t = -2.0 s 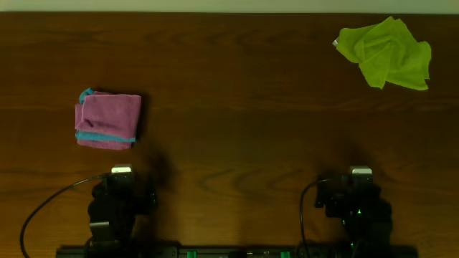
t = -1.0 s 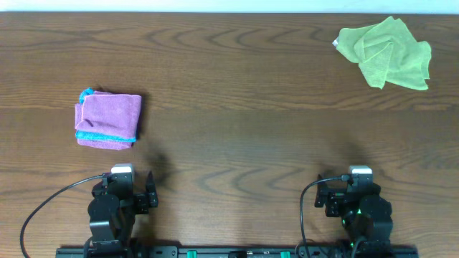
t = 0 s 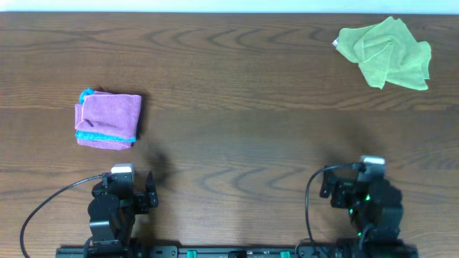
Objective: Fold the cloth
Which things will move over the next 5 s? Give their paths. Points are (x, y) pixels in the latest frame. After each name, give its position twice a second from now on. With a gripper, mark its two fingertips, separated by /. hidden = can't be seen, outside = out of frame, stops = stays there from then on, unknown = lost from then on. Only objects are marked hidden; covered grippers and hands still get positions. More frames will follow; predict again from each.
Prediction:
green cloth: (391, 54) (391, 54) (391, 54) (391, 54) (391, 54) (391, 54) (390, 54) (374, 62) (348, 74) (302, 90) (255, 106)
robot's right gripper: (327, 166)/(364, 170) (363, 120)/(401, 136) (394, 79)/(428, 100) (401, 52)/(433, 69) (397, 39)/(423, 54) (376, 61)/(395, 75) (378, 66)/(387, 72) (372, 74)/(372, 74) (349, 77)/(349, 77) (271, 90)/(271, 90) (231, 104)/(231, 104)

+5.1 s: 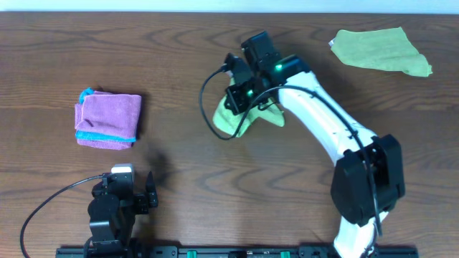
green cloth: (246, 109) (219, 112) (220, 108) (220, 108) (220, 108) (220, 108) (220, 108) (220, 108) (220, 108) (222, 106) (229, 96)
robot's right gripper: (224, 106)/(224, 106) (200, 95)/(217, 83) (219, 72)/(245, 61) (252, 61)/(272, 59) (246, 72)/(262, 70) (247, 73)/(263, 71) (243, 79)/(258, 72) (240, 81)/(253, 75) (230, 82)/(240, 75) (242, 78)/(242, 78) (250, 61)/(250, 61)

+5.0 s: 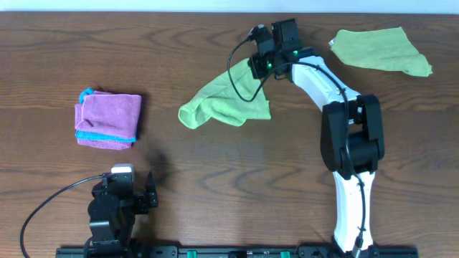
green cloth: (229, 96) (243, 75) (252, 67) (251, 69) (251, 69) (251, 69) (250, 71) (244, 89) (231, 123) stops
robot's left gripper: (115, 176)/(150, 174) (115, 176)/(150, 174) (115, 176)/(150, 174) (115, 176)/(150, 174) (115, 176)/(150, 174) (119, 178)/(153, 174) (119, 159)/(153, 150) (137, 117)/(168, 111) (141, 119)/(170, 111) (151, 119)/(178, 113) (177, 132)/(204, 125)
robot's right gripper: (250, 61)/(250, 61) (266, 31)/(266, 31) (265, 23)/(285, 18) (247, 55)/(268, 43) (241, 84)/(255, 74) (241, 94)/(252, 86) (244, 93)/(246, 91) (242, 106)/(242, 106) (214, 112)/(230, 101) (252, 91)/(274, 86) (250, 92)/(270, 91)

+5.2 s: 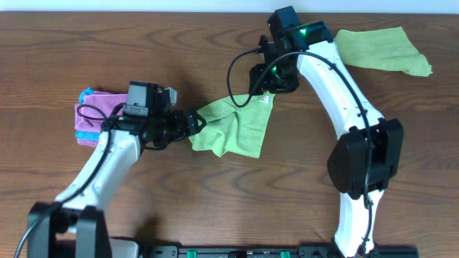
green cloth: (232, 125) (232, 125) (232, 125) (225, 120) (218, 115) (215, 113) stops
robot's left gripper: (181, 133)/(205, 122) (187, 128)/(208, 112) (202, 111)/(203, 111) (195, 93)/(195, 93) (179, 83)/(179, 82) (171, 81)/(172, 81) stops
robot's right gripper: (250, 94)/(270, 92) (251, 94)/(269, 93) (253, 93)/(267, 92) (255, 93)/(268, 91) (251, 98)/(263, 95) (240, 115)/(247, 112) (243, 101)/(245, 100) (246, 101)/(247, 100) (268, 91)/(268, 91) (246, 81)/(246, 81) (237, 86)/(237, 86)

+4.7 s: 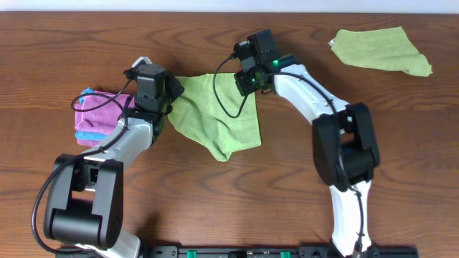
green cloth: (215, 112) (215, 112) (218, 108) (224, 101) stops
robot's left gripper: (171, 80)/(171, 79) (171, 79)/(171, 79) (174, 78)/(174, 78) (174, 81)/(176, 80) (169, 84)/(186, 67) (171, 101)/(192, 82) (182, 146)/(204, 123) (201, 160)/(216, 137) (204, 151)/(213, 135) (203, 150)/(210, 137) (207, 142)/(210, 136)
robot's right gripper: (239, 83)/(239, 83) (238, 86)/(238, 86) (241, 77)/(241, 77) (258, 62)/(258, 62) (262, 63)/(271, 59) (245, 77)/(268, 66) (251, 88)/(267, 79) (292, 66)/(308, 62) stops

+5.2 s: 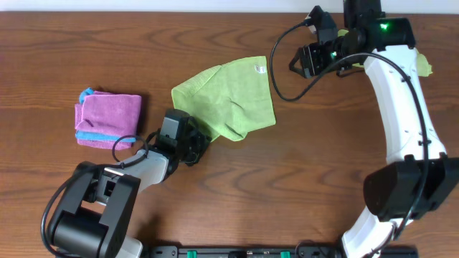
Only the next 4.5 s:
green cloth: (226, 100) (229, 107) (222, 116) (218, 122) (218, 123) (218, 123) (218, 123) (219, 124) (221, 126) (222, 128)
robot's left gripper: (209, 140)/(210, 139) (210, 158)/(210, 158) (191, 168)/(191, 167) (182, 178)/(190, 170) (177, 167)/(194, 154) (173, 139)/(195, 123) (174, 134)/(196, 116) (175, 131)/(196, 113) stops
robot's right gripper: (290, 66)/(305, 63) (295, 77)/(308, 74) (298, 91)/(311, 89) (292, 108)/(312, 105) (279, 136)/(293, 132) (267, 140)/(278, 135) (260, 137)/(271, 131) (258, 138)/(264, 136) (261, 144)/(261, 144) (265, 128)/(265, 128)

